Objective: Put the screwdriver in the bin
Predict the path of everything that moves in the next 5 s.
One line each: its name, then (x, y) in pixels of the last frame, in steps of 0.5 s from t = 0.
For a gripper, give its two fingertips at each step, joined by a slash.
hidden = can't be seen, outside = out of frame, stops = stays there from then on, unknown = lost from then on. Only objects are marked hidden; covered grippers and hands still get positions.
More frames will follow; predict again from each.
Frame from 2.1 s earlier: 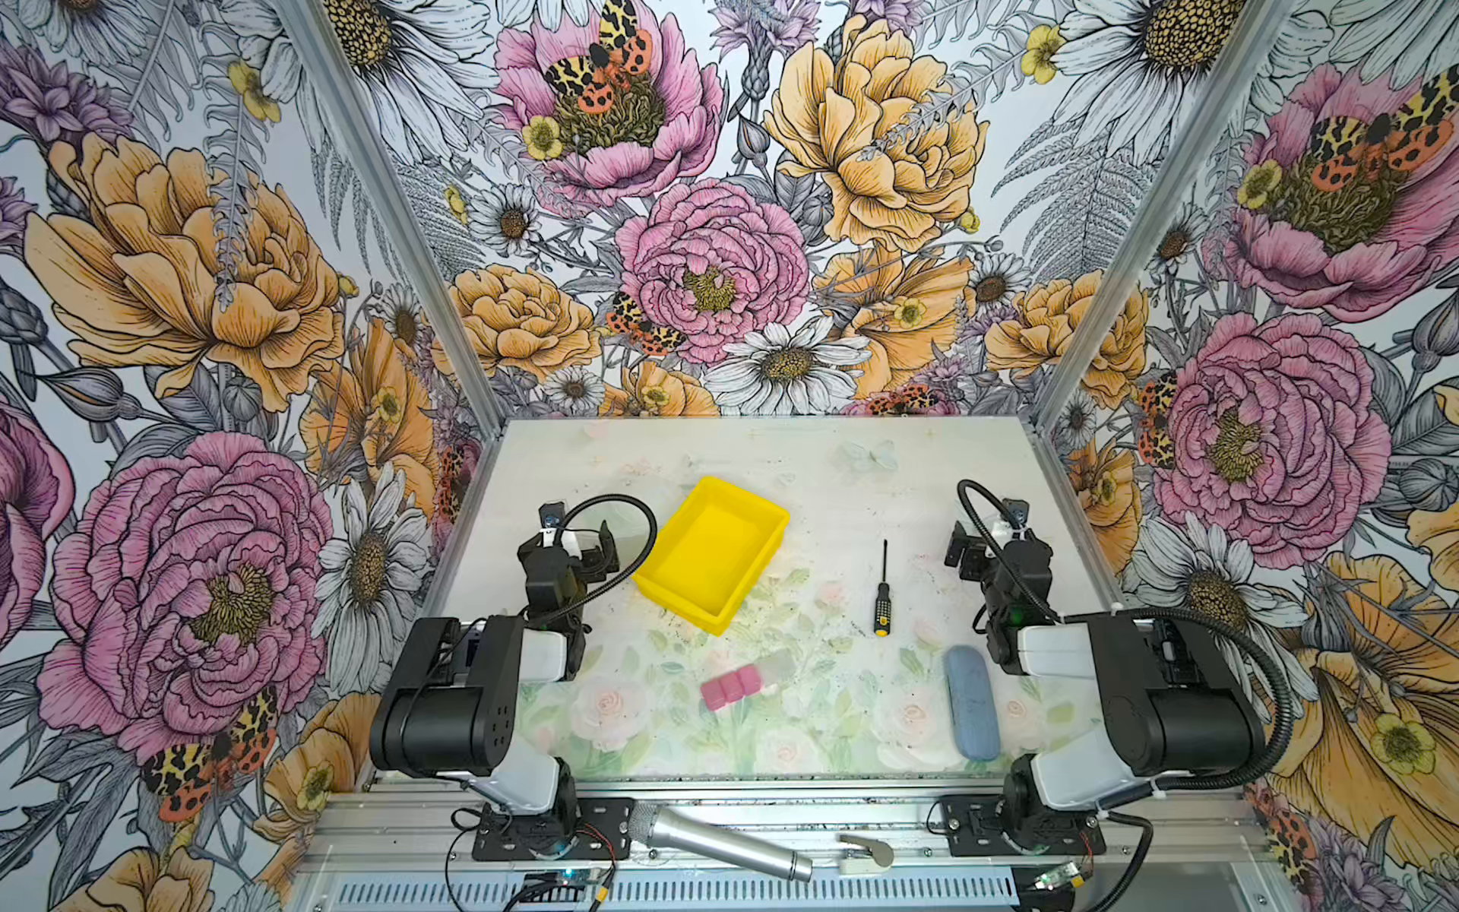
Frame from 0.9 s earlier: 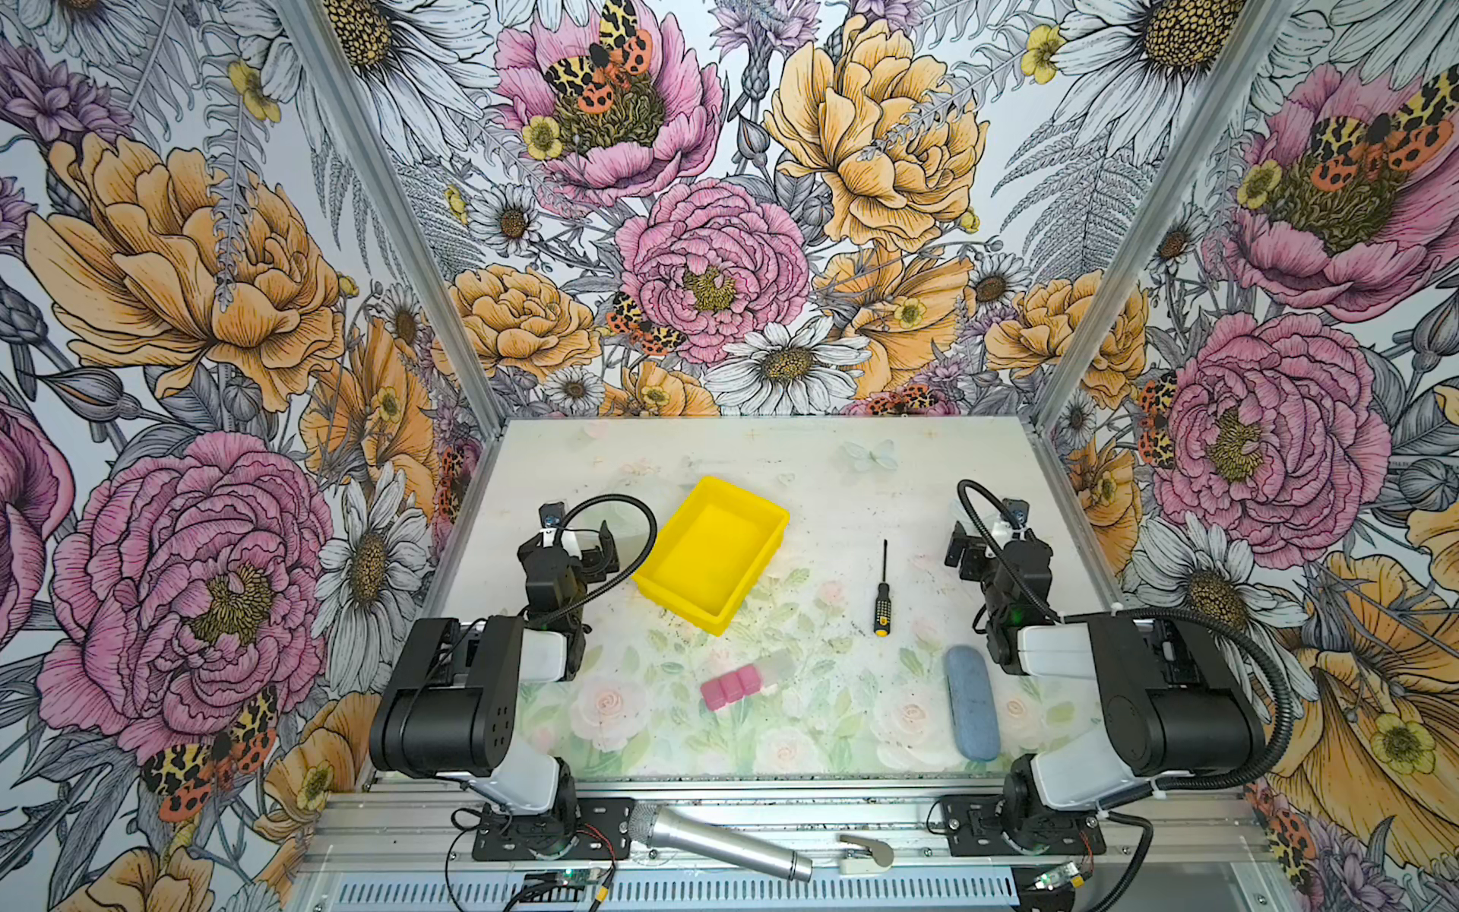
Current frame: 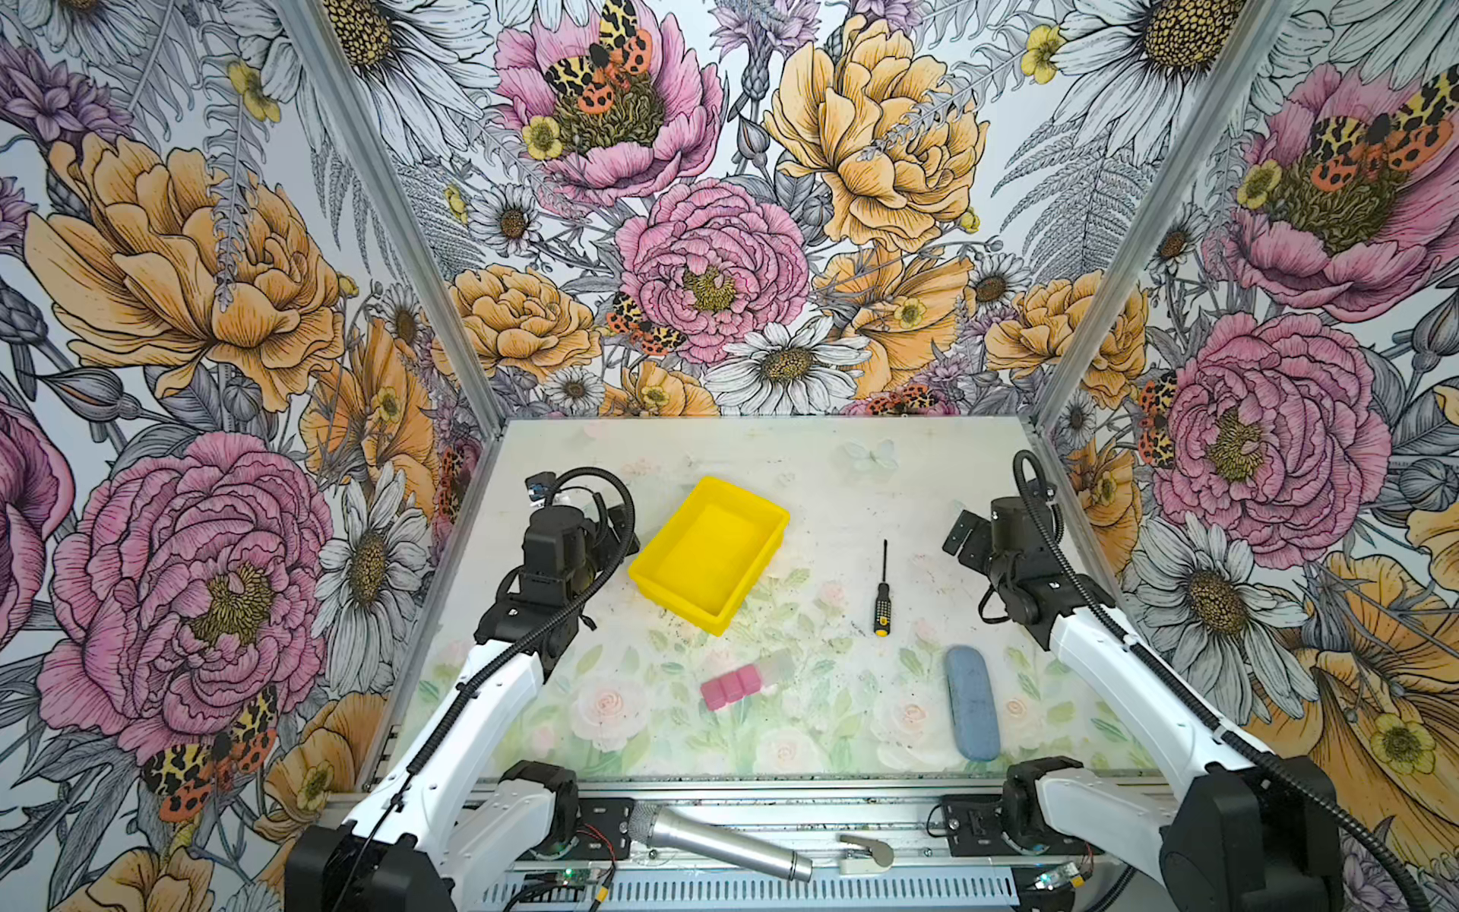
black and yellow screwdriver: (882, 593) (882, 593) (882, 593) (882, 593) (882, 593) (882, 593) (882, 593) (882, 592) (877, 579) (847, 528) (800, 513)
robot's left gripper: (567, 531)/(624, 510) (599, 554)/(654, 537) (620, 556)/(675, 543) (686, 570)/(738, 576) (723, 587)/(774, 603) (734, 591)/(784, 609) (735, 593)/(786, 608) (735, 594)/(785, 609) (722, 584)/(772, 589) (722, 529)/(766, 522) (760, 523)/(797, 514)
robot's right gripper: (961, 524)/(1019, 551) (935, 551)/(993, 577) (899, 565)/(957, 586) (874, 573)/(931, 591) (863, 585)/(914, 599) (860, 592)/(906, 603) (863, 607)/(902, 617) (873, 616)/(893, 620) (873, 611)/(887, 614) (839, 559)/(852, 560) (788, 550)/(800, 550)

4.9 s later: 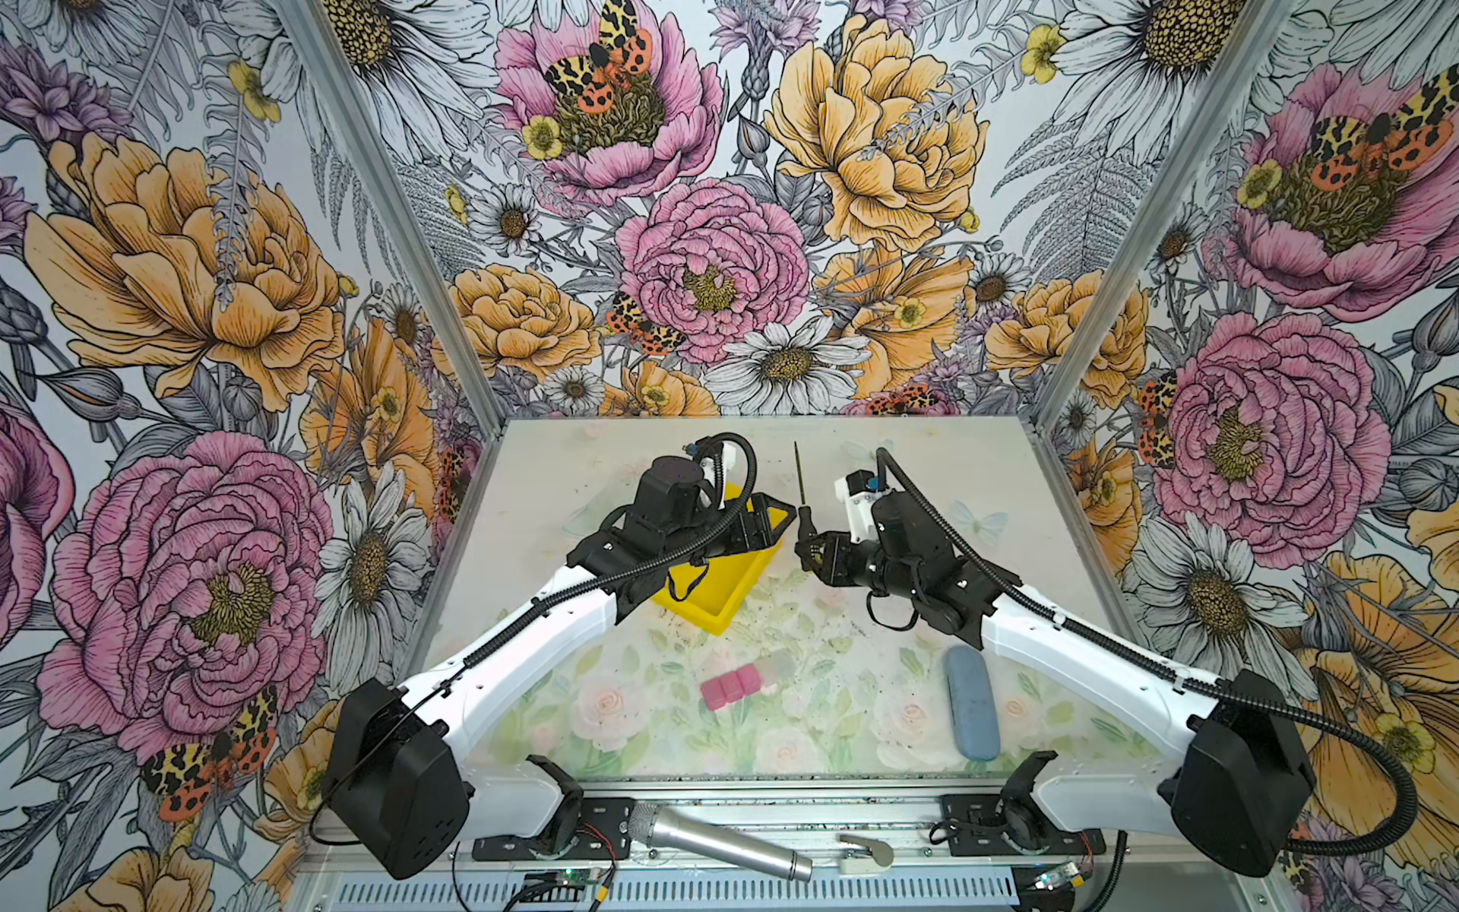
black and yellow screwdriver: (805, 513) (782, 513) (775, 522) (769, 525) (763, 527) (755, 527) (745, 524) (727, 524) (684, 506) (700, 533) (716, 554)
robot's left gripper: (756, 521)/(794, 512) (761, 533)/(793, 524) (765, 531)/(790, 522) (767, 531)/(789, 524) (769, 531)/(780, 527) (764, 536)/(772, 532) (751, 529)/(759, 525) (730, 525)/(738, 521) (685, 503)/(694, 500) (701, 524)/(710, 525) (716, 551)/(725, 553)
robot's right gripper: (797, 548)/(808, 549) (775, 548)/(786, 548) (771, 559)/(781, 559) (762, 563)/(772, 562) (758, 565)/(768, 564) (753, 569)/(764, 568) (743, 559)/(761, 557) (740, 550)/(779, 549) (774, 533)/(821, 535) (822, 519)/(873, 525) (872, 519)/(928, 530)

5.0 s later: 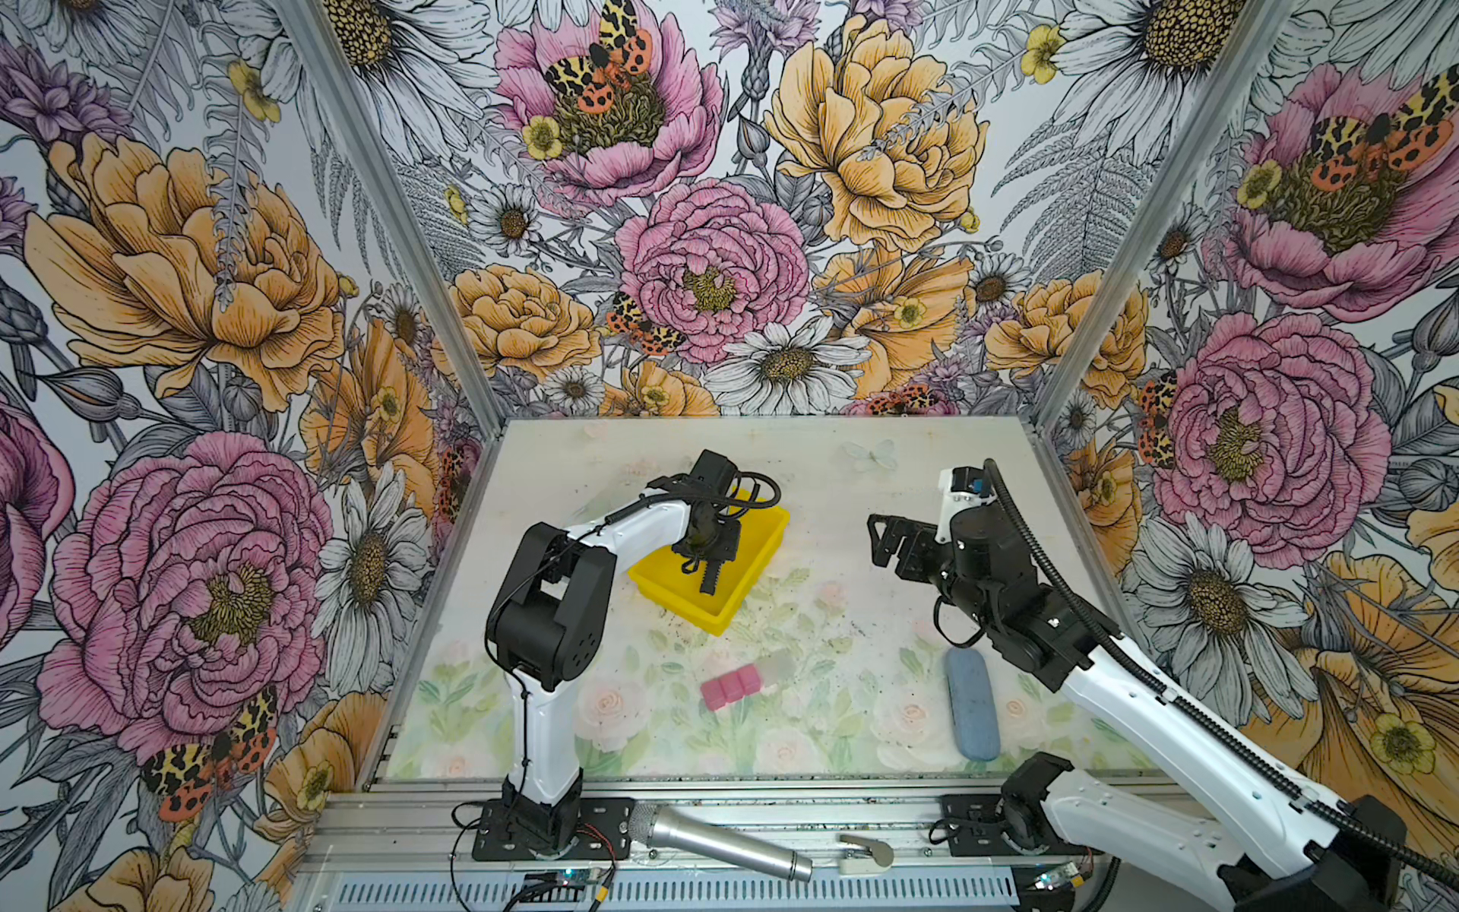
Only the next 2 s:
robot's left gripper: (716, 551)/(725, 553) (715, 556)/(735, 559) (699, 522)/(753, 533) (537, 565)/(599, 553) (542, 546)/(598, 536)
robot's right gripper: (872, 519)/(928, 530) (901, 519)/(959, 535) (926, 515)/(988, 534) (969, 551)/(1032, 571) (969, 522)/(1029, 535)

